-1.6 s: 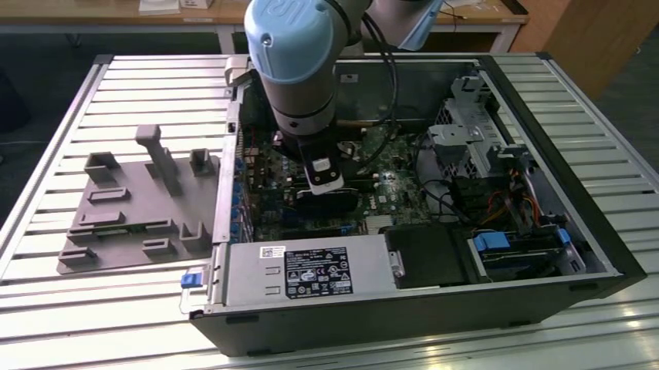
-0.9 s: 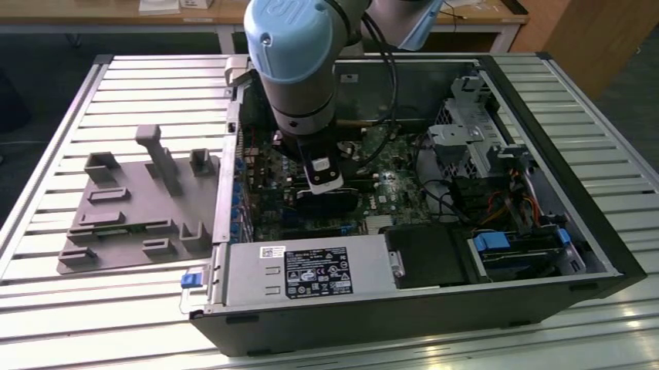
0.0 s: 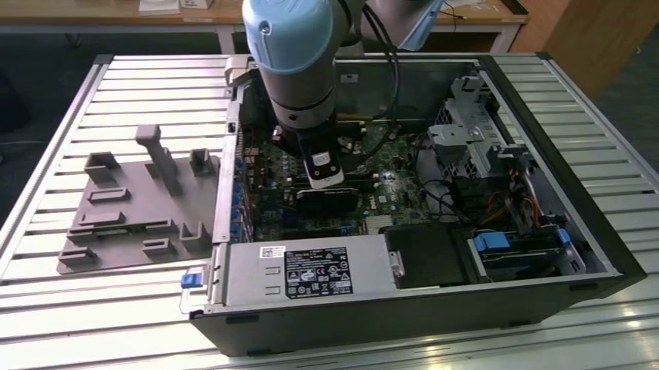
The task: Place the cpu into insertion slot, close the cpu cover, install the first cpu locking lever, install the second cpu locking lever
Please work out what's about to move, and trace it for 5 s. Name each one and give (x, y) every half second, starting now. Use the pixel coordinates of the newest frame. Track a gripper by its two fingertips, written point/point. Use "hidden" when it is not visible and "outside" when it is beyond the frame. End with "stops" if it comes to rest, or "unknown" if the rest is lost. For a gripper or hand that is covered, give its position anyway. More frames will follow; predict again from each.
gripper: (317, 169)/(317, 169) (317, 166)/(317, 166) (318, 164)/(318, 164) (318, 162)/(318, 162) (318, 159)/(318, 159) (318, 156)/(318, 156) (318, 153)/(318, 152) (320, 155)/(320, 155) (323, 157)/(323, 157) (329, 157)/(328, 157) (334, 157)/(334, 157)

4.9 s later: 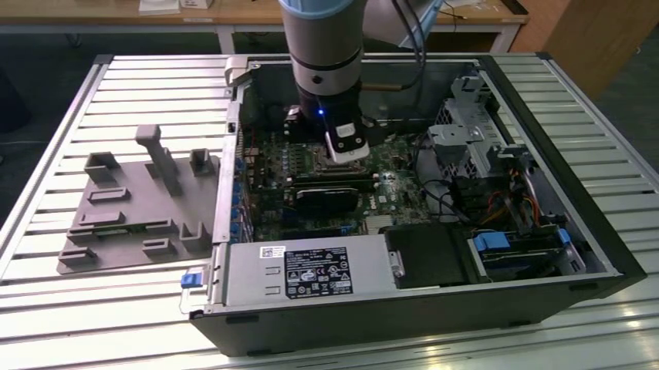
gripper: (333, 157)/(333, 157) (336, 157)/(336, 157) (336, 158)/(336, 158) (334, 161)/(334, 161) (330, 164)/(330, 164) (328, 167)/(328, 167) (325, 169)/(325, 169) (325, 170)/(324, 170) (325, 172)/(325, 172) stops

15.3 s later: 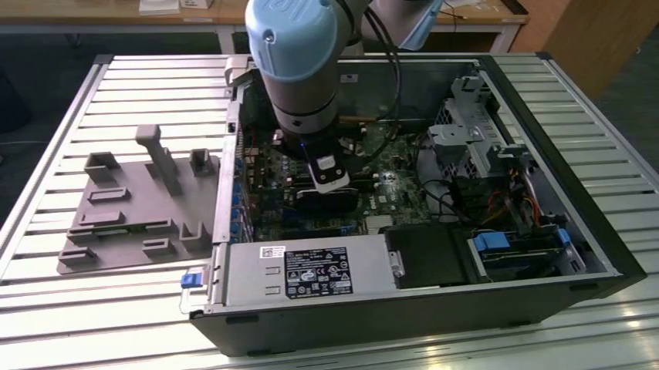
gripper: (318, 170)/(318, 170) (318, 170)/(318, 170) (318, 168)/(318, 168) (320, 167)/(320, 167) (323, 167)/(322, 167) (323, 164)/(323, 164) (324, 162)/(324, 162) (324, 159)/(324, 159) stops

